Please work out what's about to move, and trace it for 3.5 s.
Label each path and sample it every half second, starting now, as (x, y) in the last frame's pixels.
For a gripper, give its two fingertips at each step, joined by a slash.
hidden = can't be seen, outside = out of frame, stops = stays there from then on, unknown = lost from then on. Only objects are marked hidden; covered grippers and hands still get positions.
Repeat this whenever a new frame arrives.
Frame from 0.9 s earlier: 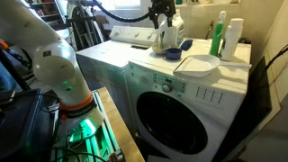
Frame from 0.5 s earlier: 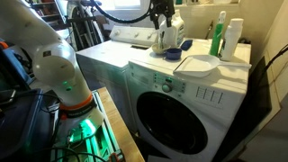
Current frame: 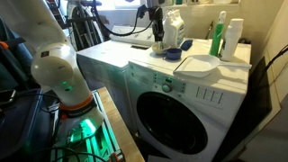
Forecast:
blue measuring cup: (173, 54) (173, 54) (173, 54) (173, 54) (175, 54) (182, 53) (191, 57) (194, 63)
gripper: (161, 42)/(157, 42) (160, 47)/(159, 47) (166, 52)/(169, 49) (170, 53)/(174, 49) (172, 56)/(174, 56) (177, 54)/(177, 54) (183, 62)/(184, 61) (184, 65)/(188, 64)

